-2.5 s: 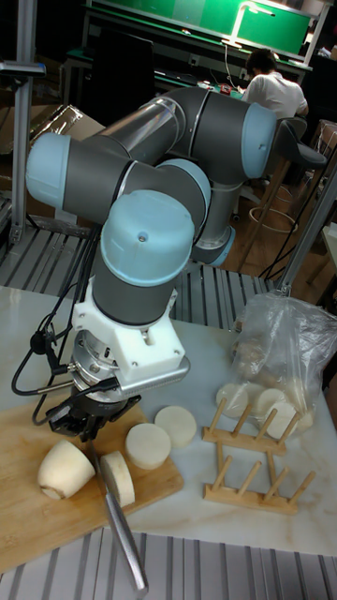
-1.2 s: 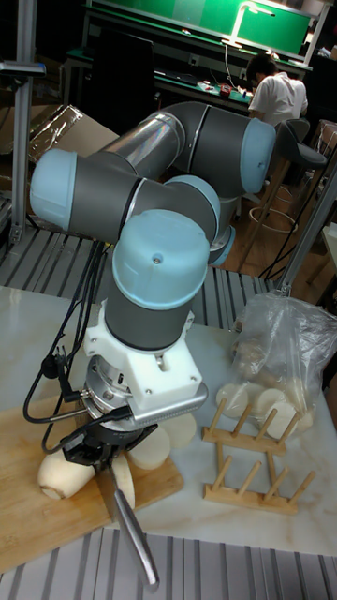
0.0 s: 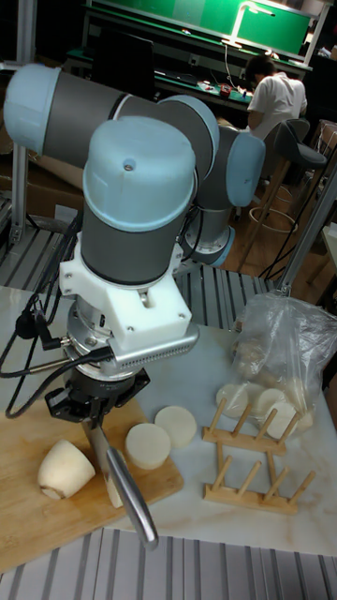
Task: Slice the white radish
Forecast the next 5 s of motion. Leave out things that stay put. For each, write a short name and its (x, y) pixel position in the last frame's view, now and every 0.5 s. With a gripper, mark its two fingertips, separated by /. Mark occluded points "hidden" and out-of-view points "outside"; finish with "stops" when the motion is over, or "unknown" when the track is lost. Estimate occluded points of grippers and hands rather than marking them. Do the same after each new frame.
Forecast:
steel cleaver: (105, 451) (106, 452) (105, 444) (103, 429) (94, 442) (79, 473) (68, 488) (66, 478) (63, 458) (61, 438) (50, 435)
white radish chunk: (66, 469) (66, 469) (66, 469) (66, 469) (66, 469) (66, 469) (66, 469) (66, 468) (66, 452) (66, 436) (62, 429)
black two-finger gripper: (93, 428)/(101, 425) (93, 429)/(101, 426) (93, 421)/(101, 418) (93, 408)/(100, 404) (82, 424)/(90, 419) (65, 459)/(72, 453) (54, 477)/(61, 471) (51, 469)/(57, 465) (50, 448)/(56, 443) (49, 427)/(55, 422) (38, 422)/(45, 417)

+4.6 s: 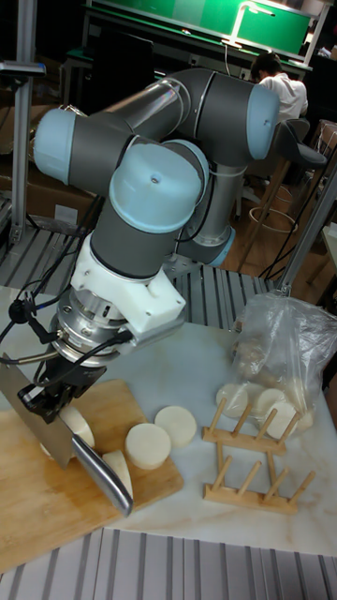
steel cleaver: (60, 434) (48, 435) (40, 433) (51, 418) (70, 409) (77, 406) (75, 406) (73, 406) stops
white radish chunk: (66, 432) (61, 428) (56, 424) stops
black two-finger gripper: (48, 422)/(55, 418) (36, 421)/(43, 417) (27, 418)/(35, 413) (37, 403)/(45, 399) (58, 395)/(65, 391) (66, 392)/(72, 388) (62, 393)/(69, 388) (59, 393)/(66, 389) stops

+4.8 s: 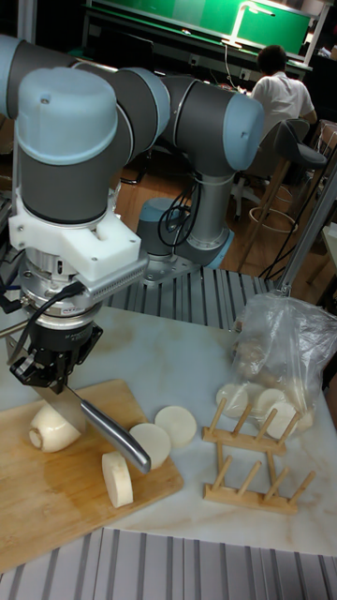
steel cleaver: (72, 406) (72, 411) (72, 414) (73, 412) (72, 413) (72, 413) (72, 413) (72, 414) (73, 415) (76, 418) (78, 422)
black two-finger gripper: (58, 393)/(65, 389) (58, 398)/(65, 394) (58, 401)/(65, 397) (58, 399)/(65, 395) (58, 400)/(65, 396) (58, 401)/(65, 397) (58, 401)/(65, 397) (58, 402)/(65, 397) (60, 403)/(67, 399) (63, 406)/(70, 403) (66, 410)/(73, 406)

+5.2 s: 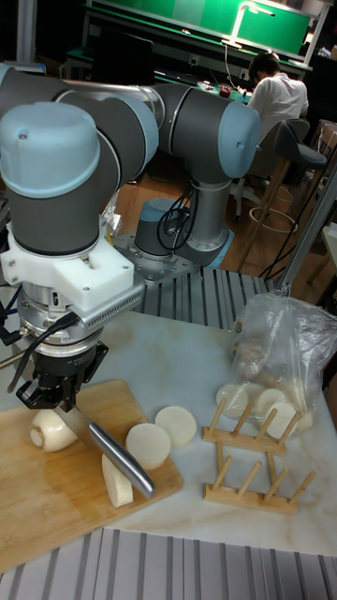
steel cleaver: (79, 423) (80, 424) (79, 424) (77, 424) (77, 425) (77, 425) (78, 427) (79, 430) (84, 439) (87, 446) (86, 440)
white radish chunk: (57, 425) (58, 425) (57, 425) (57, 425) (56, 425) (56, 425) (56, 428) (57, 432) (62, 441) (63, 443) (61, 438)
black two-finger gripper: (67, 411)/(74, 408) (69, 412)/(75, 408) (68, 413)/(75, 409) (68, 413)/(74, 409) (68, 413)/(75, 409) (68, 413)/(75, 410) (68, 415)/(75, 412) (69, 419)/(76, 415) (73, 427)/(80, 423) (77, 433)/(84, 430) (76, 428)/(84, 424)

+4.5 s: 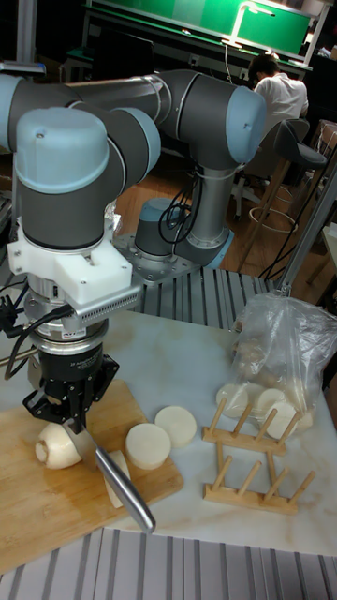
steel cleaver: (87, 446) (86, 440) (85, 434) (85, 440) (86, 447) (91, 468) (97, 493) stops
white radish chunk: (63, 443) (61, 438) (60, 433) (60, 438) (61, 446) (63, 455) (66, 461) stops
black two-finger gripper: (77, 433)/(84, 430) (76, 428)/(84, 424) (76, 422)/(83, 419) (75, 427)/(83, 424) (75, 435)/(82, 432) (72, 440)/(87, 431) (69, 439)/(93, 424) (68, 435)/(91, 422) (68, 432)/(88, 421) (69, 428)/(88, 419) (71, 422)/(90, 414)

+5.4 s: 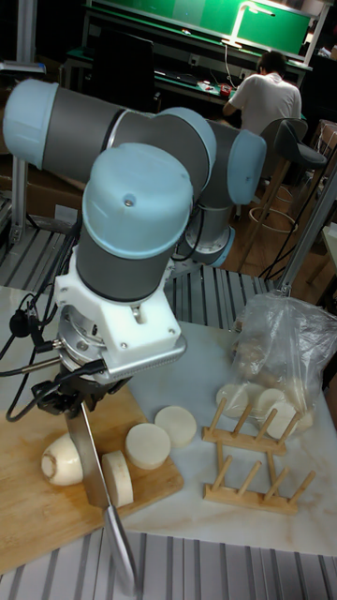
steel cleaver: (98, 491) (101, 489) (104, 488) (106, 486) (107, 486) (109, 487) (111, 489) stops
white radish chunk: (68, 459) (71, 457) (75, 455) (77, 455) stops
black two-finger gripper: (73, 418)/(92, 411) (75, 418)/(92, 411) (77, 417)/(92, 411) (78, 417)/(91, 412) (77, 419)/(88, 413) (76, 423)/(87, 418) (76, 428)/(86, 422) (76, 429)/(86, 424) (76, 430)/(86, 425) stops

